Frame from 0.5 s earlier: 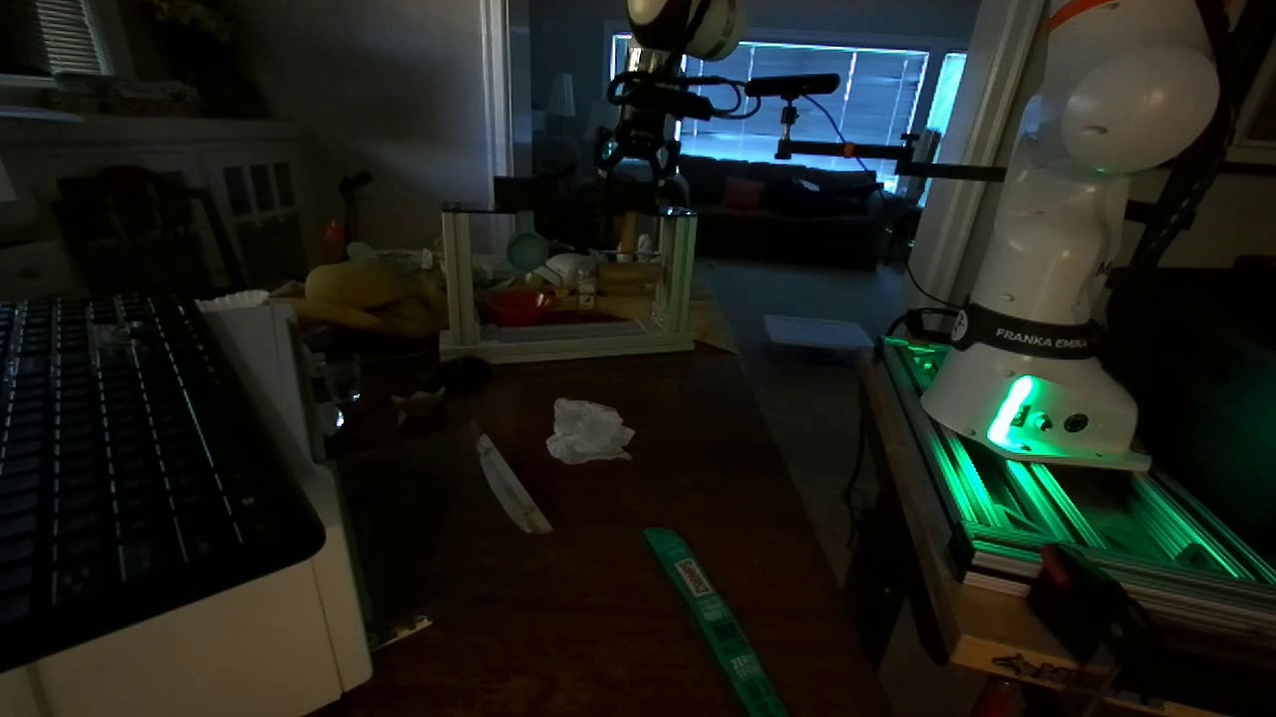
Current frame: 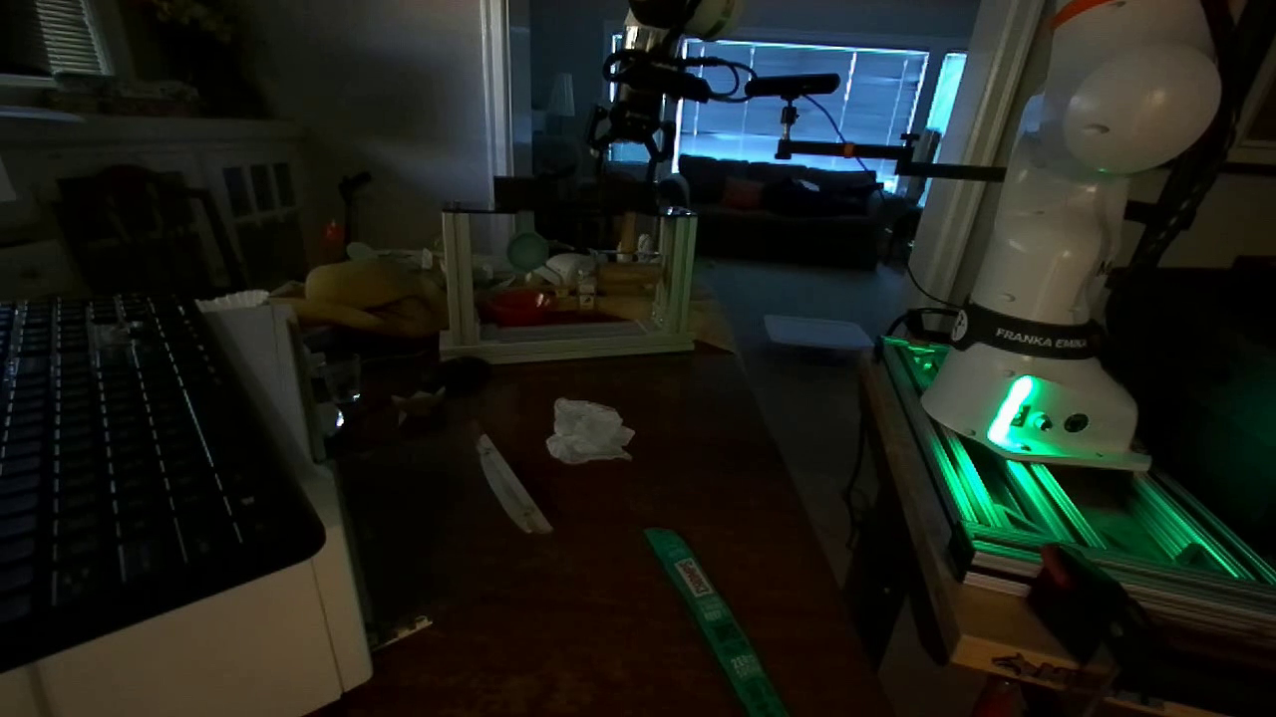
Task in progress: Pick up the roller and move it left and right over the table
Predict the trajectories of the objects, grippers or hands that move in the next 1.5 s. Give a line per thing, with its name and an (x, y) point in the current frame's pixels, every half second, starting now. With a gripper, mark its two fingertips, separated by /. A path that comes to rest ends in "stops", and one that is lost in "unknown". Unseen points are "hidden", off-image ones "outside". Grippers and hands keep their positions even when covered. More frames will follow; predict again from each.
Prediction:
gripper: (647, 183)/(599, 175) (654, 163)/(604, 153) (661, 162)/(609, 152) (658, 180)/(614, 173)

